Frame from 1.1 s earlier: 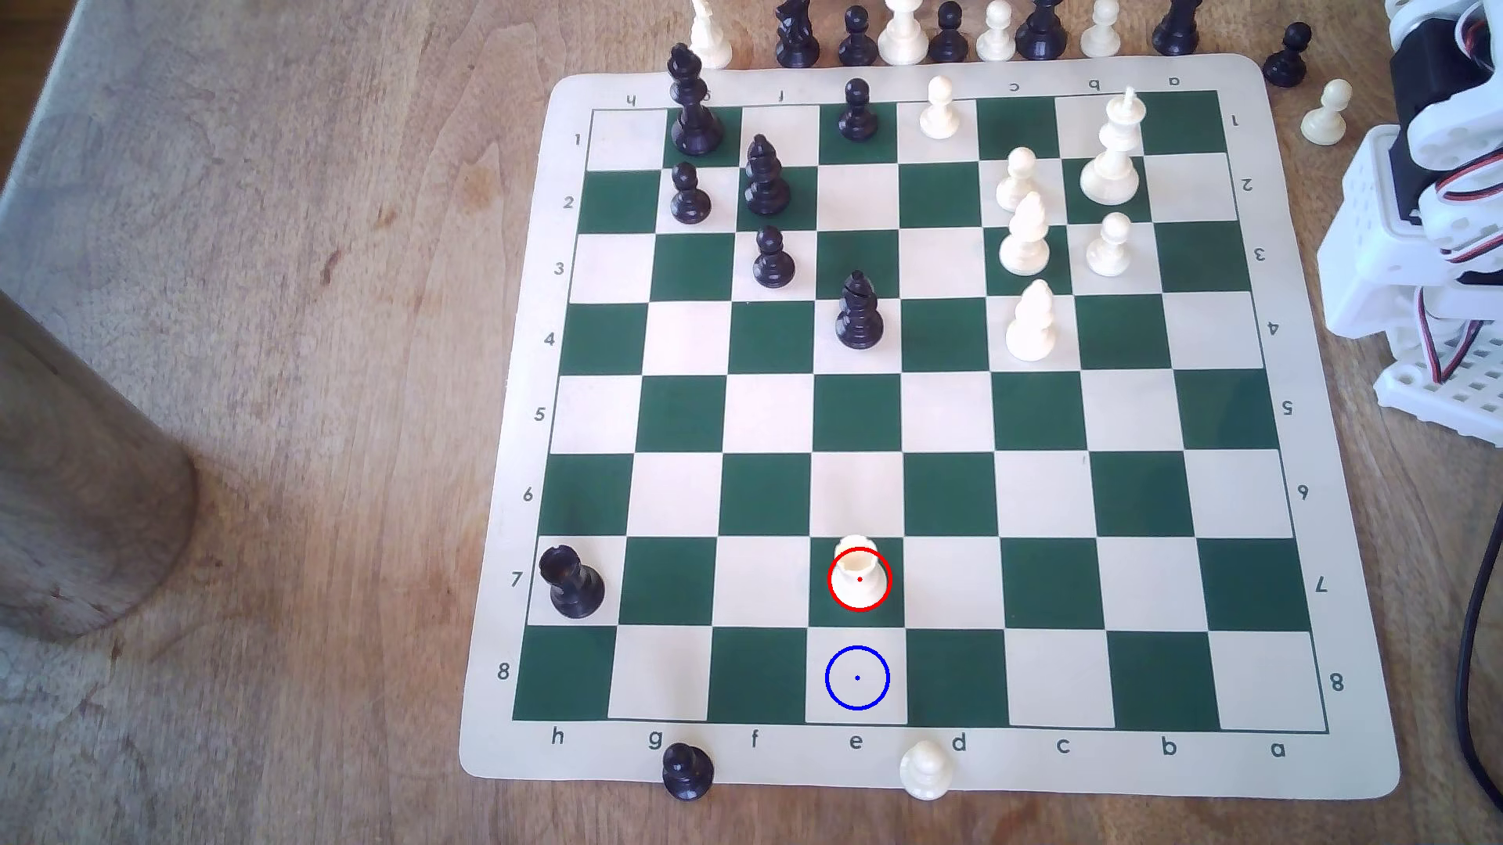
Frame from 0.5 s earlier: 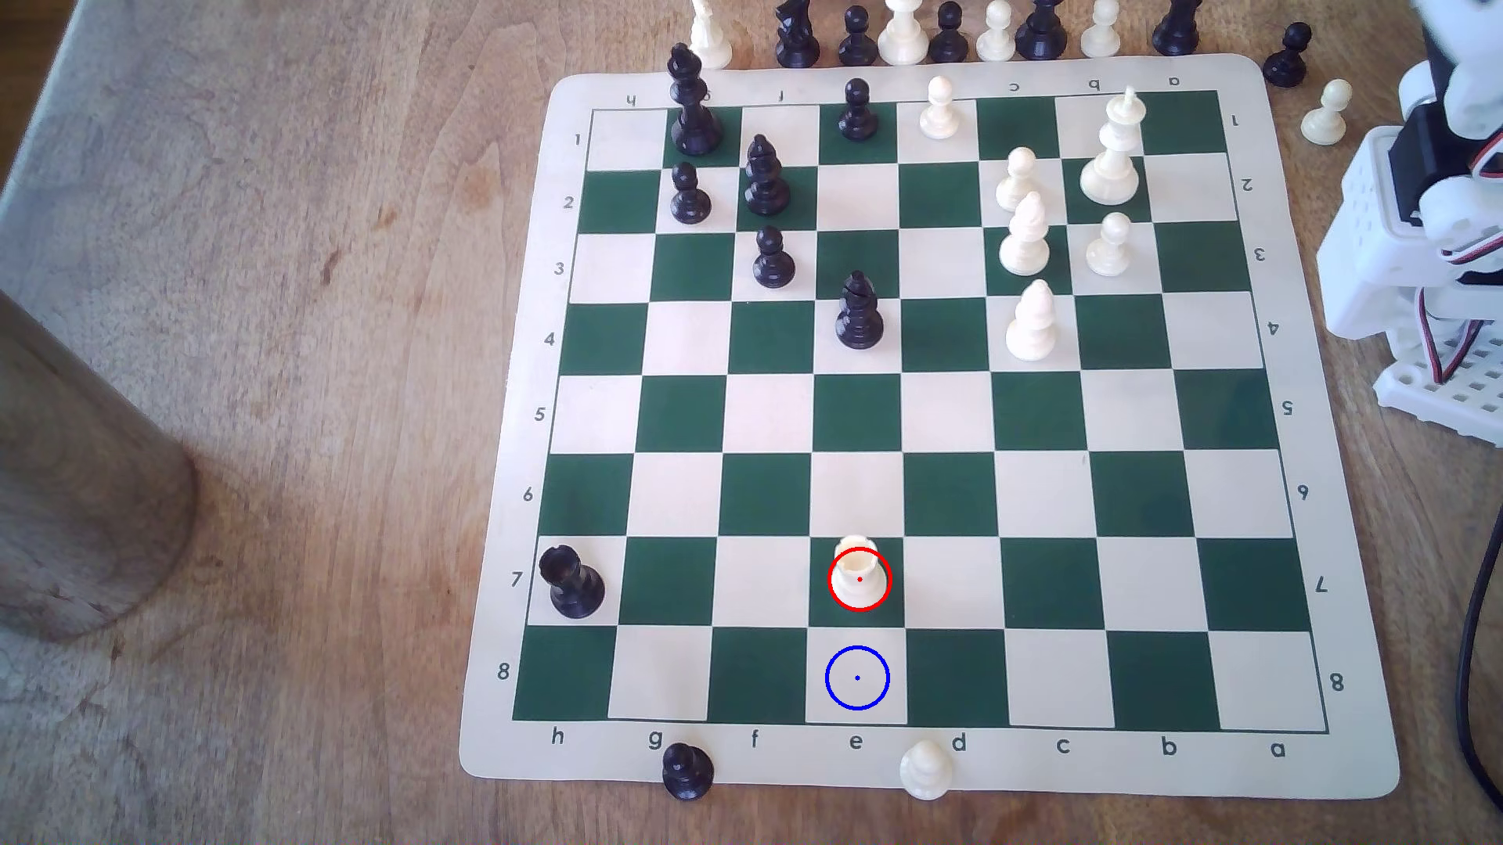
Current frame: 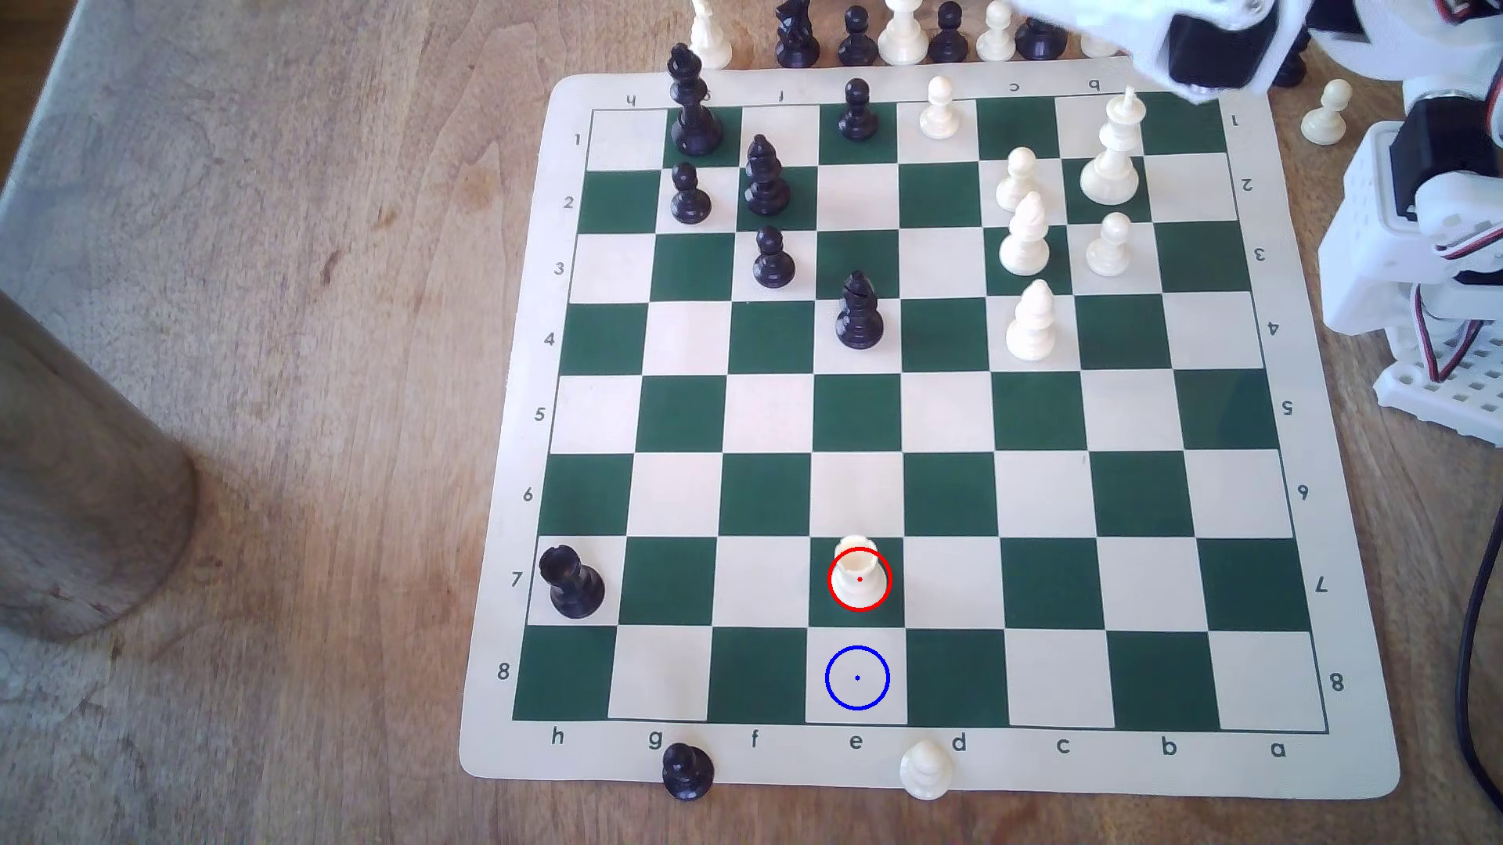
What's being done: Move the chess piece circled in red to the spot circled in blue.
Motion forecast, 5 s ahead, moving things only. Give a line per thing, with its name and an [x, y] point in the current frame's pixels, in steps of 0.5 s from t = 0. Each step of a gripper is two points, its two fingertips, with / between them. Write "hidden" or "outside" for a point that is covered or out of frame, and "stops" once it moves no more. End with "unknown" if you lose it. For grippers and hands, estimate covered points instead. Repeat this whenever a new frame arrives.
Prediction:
white chess pawn: [857, 573] [857, 573] [857, 573] [857, 573] [857, 572] [856, 569] [855, 567] [834, 546] [825, 576] [838, 623] [846, 649]
gripper: outside [966, 202]/[983, 257] [949, 380]/[979, 444] [881, 450]/[905, 518] [848, 508]/[870, 572] [845, 538]/[865, 594] [831, 549]/[841, 577] [822, 540]/[828, 559] [808, 538]/[815, 559] [826, 634]/[834, 655] [824, 642]/[831, 662]

